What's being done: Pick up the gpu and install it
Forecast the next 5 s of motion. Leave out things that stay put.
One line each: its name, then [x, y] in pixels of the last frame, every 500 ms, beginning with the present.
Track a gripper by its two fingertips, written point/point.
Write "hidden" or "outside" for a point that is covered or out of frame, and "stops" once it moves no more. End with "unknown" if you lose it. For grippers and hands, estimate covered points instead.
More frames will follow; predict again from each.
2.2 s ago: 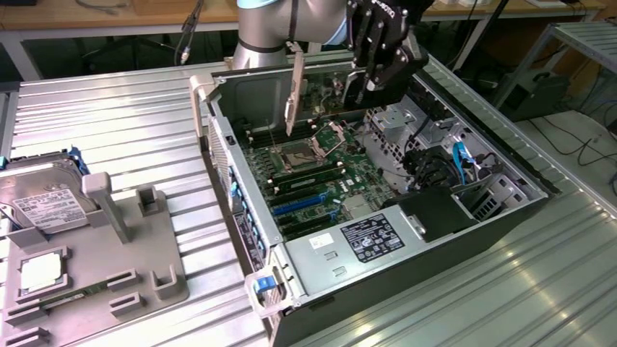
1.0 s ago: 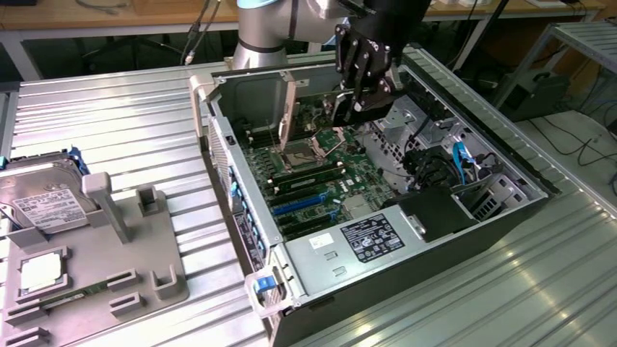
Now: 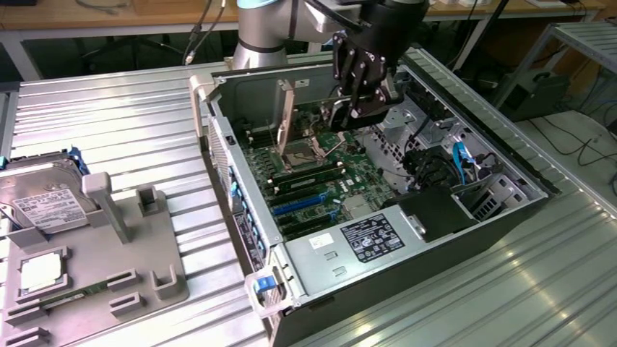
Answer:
graphics card with metal bracket: [331, 117] [330, 118] [329, 120] [327, 122] [327, 125] [326, 127] [325, 128] [325, 128] [323, 129] stops
gripper: [343, 114]/[349, 124] [342, 114]/[348, 124] [341, 115]/[346, 124] [340, 116]/[346, 126] [339, 120]/[344, 129] [338, 122]/[343, 132] [337, 124]/[342, 134] [336, 125]/[341, 134] [334, 125]/[339, 134] [333, 124]/[338, 134] [330, 122]/[335, 131]

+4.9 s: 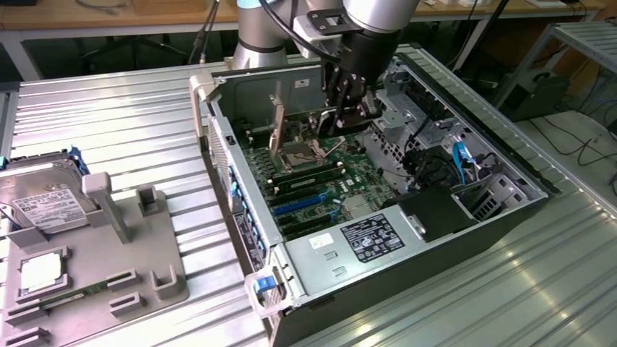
graphics card with metal bracket: [320, 126] [319, 127] [319, 128] [319, 131] [318, 133] [318, 136] [317, 138] [316, 141] [315, 143] [315, 146] [314, 149]
gripper: [331, 122]/[335, 132] [329, 124]/[334, 133] [329, 125]/[334, 134] [327, 127]/[332, 136] [327, 130]/[332, 139] [328, 132]/[333, 141] [326, 134]/[331, 143] [324, 136]/[329, 145] [324, 139]/[328, 148] [324, 142]/[329, 151] [323, 146]/[328, 155]

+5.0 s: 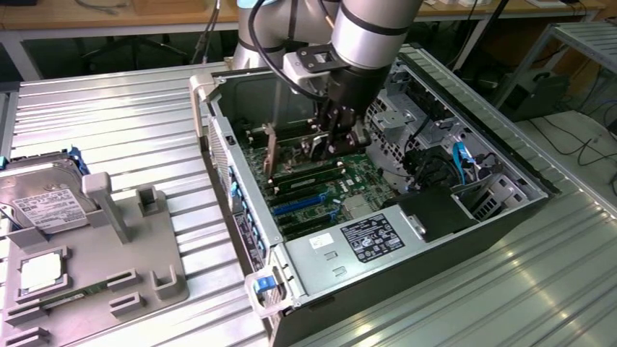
graphics card with metal bracket: [314, 149] [313, 153] [312, 156] [311, 159] [310, 162] [309, 165] [309, 168] [308, 172] [308, 175] [306, 179] [305, 182]
gripper: [323, 146]/[328, 155] [323, 149]/[327, 158] [322, 152]/[327, 161] [322, 154]/[327, 163] [319, 157]/[324, 166] [320, 161]/[325, 170] [319, 164]/[324, 174] [319, 167]/[324, 177] [318, 172]/[323, 181] [315, 176]/[320, 185] [314, 179]/[319, 188]

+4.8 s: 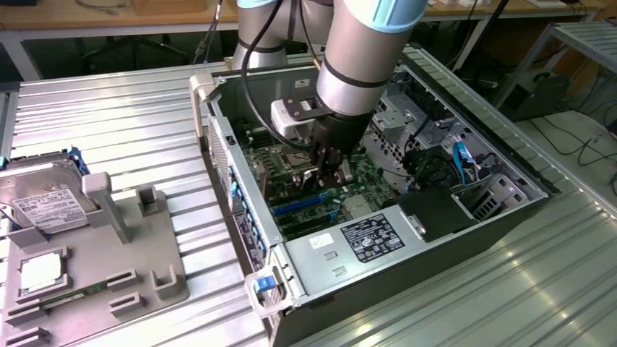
graphics card with metal bracket: [306, 181] [304, 184] [303, 187] [303, 188] [302, 189] stops
gripper: [315, 178]/[319, 187] [313, 180]/[317, 189] [312, 182]/[317, 191] [311, 183]/[316, 193] [310, 185]/[315, 194] [310, 187]/[315, 196] stops

